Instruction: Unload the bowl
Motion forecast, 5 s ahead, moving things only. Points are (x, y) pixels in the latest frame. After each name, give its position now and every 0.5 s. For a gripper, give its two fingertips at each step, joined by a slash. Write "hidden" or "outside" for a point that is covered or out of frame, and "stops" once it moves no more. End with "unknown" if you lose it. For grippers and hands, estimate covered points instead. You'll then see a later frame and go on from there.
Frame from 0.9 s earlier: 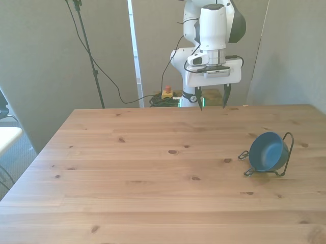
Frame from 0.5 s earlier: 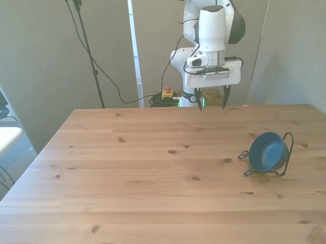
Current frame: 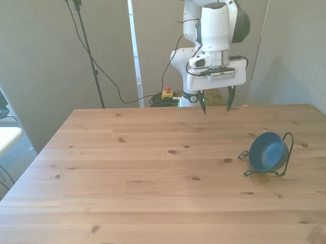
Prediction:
blue bowl: (268, 152) (268, 152) (268, 152) (268, 152) (268, 152) (268, 152) (268, 152) (267, 153) (268, 153) (269, 152) (257, 119)
gripper: (206, 112)/(227, 109) (214, 122)/(237, 116) (235, 134)/(257, 123) (251, 141)/(269, 126) (260, 147)/(277, 132) (261, 149)/(278, 134) (263, 147)/(273, 137) (268, 141)/(271, 137) (273, 138)/(273, 138) (276, 139)/(276, 139) (271, 106)/(271, 106)

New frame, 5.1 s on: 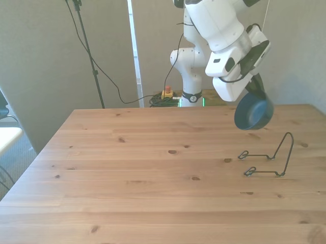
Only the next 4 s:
blue bowl: (254, 111) (235, 107) (213, 108) (199, 115) (192, 123) (188, 129) stops
gripper: (264, 98)/(264, 98) (245, 96)/(245, 96) (224, 101)/(224, 101) (206, 107)/(206, 107) (202, 121)/(202, 121) (200, 126)/(200, 126) (203, 126)/(203, 126) (199, 126)/(207, 125) (199, 117)/(215, 115)

